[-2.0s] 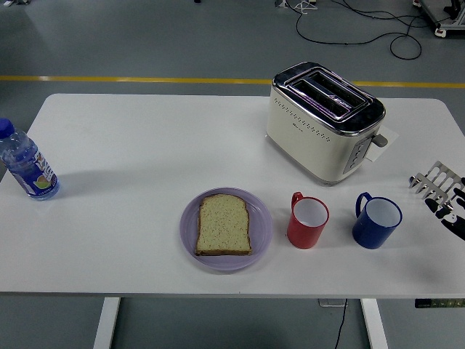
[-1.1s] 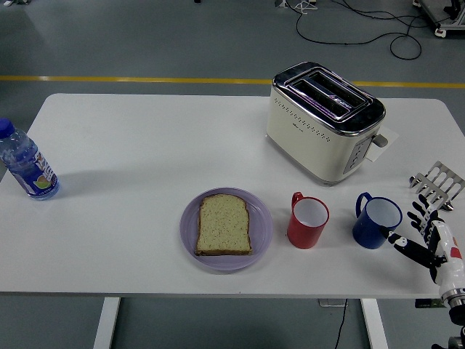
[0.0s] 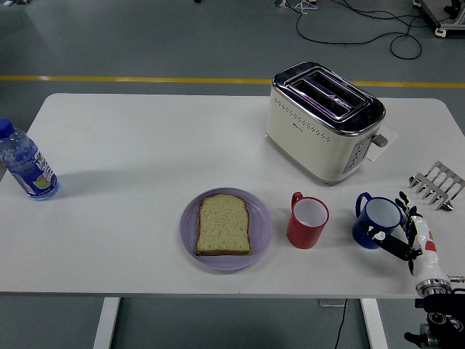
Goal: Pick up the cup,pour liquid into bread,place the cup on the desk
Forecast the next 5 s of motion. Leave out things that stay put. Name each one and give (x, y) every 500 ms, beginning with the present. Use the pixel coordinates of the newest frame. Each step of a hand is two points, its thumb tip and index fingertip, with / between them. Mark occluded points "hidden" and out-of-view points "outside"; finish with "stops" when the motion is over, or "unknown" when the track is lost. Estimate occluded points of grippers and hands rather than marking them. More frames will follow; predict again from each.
blue mug: (376, 222) (376, 222) (377, 221) (378, 219) (380, 218) (381, 218) (400, 201) (411, 164) (370, 146) (321, 146) (290, 152)
five-fingered robot hand: (360, 223)/(400, 193) (355, 222)/(395, 193) (353, 219)/(392, 193) (355, 216)/(393, 192) (358, 216)/(396, 198) (362, 214)/(398, 203) (379, 198)/(419, 183) (387, 163)/(432, 149) (346, 150)/(387, 126) (299, 161)/(334, 122) (275, 176)/(290, 128)

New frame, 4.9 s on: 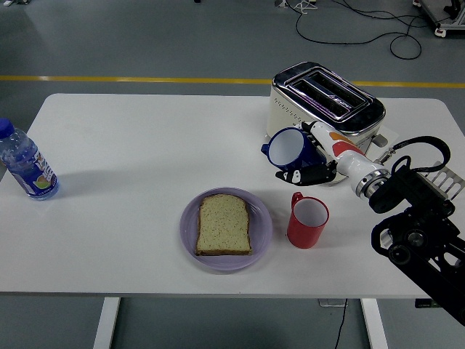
blue mug: (294, 151) (274, 156) (272, 159) (260, 172) (253, 169) (264, 155) (327, 131) (389, 114) (415, 131) (422, 156) (421, 178)
five-fingered robot hand: (277, 174)/(296, 127) (267, 181)/(266, 133) (272, 180)/(259, 138) (264, 191)/(242, 159) (257, 189)/(235, 156) (262, 177)/(250, 131) (308, 151)/(330, 105) (361, 123)/(406, 91) (388, 134)/(439, 114) (396, 156)/(446, 142) (396, 177)/(444, 167)

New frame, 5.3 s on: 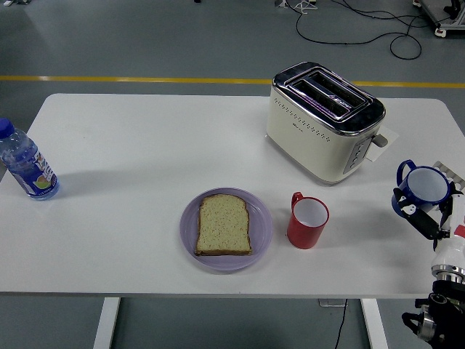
blue mug: (419, 191) (416, 203) (409, 214) (397, 217) (393, 218) (392, 219) (390, 221) stops
five-fingered robot hand: (395, 190)/(442, 181) (392, 201)/(438, 192) (385, 212)/(429, 203) (374, 216)/(417, 204) (370, 217)/(413, 205) (369, 218)/(411, 205) (368, 220)/(410, 207) (368, 219)/(411, 198) (371, 207)/(418, 173) (398, 170)/(440, 136) (435, 138)/(458, 118)

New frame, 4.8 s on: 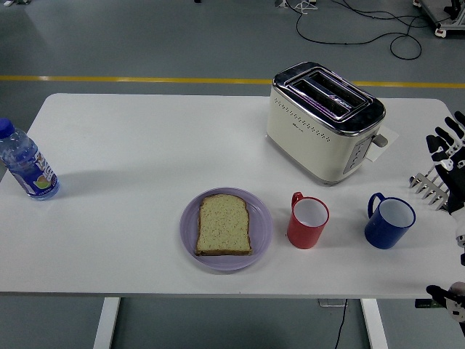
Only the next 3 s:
five-fingered robot hand: (429, 137)/(457, 113) (447, 146)/(462, 132) (460, 159)/(464, 150) (459, 161)/(464, 153) (448, 164)/(461, 159) stops

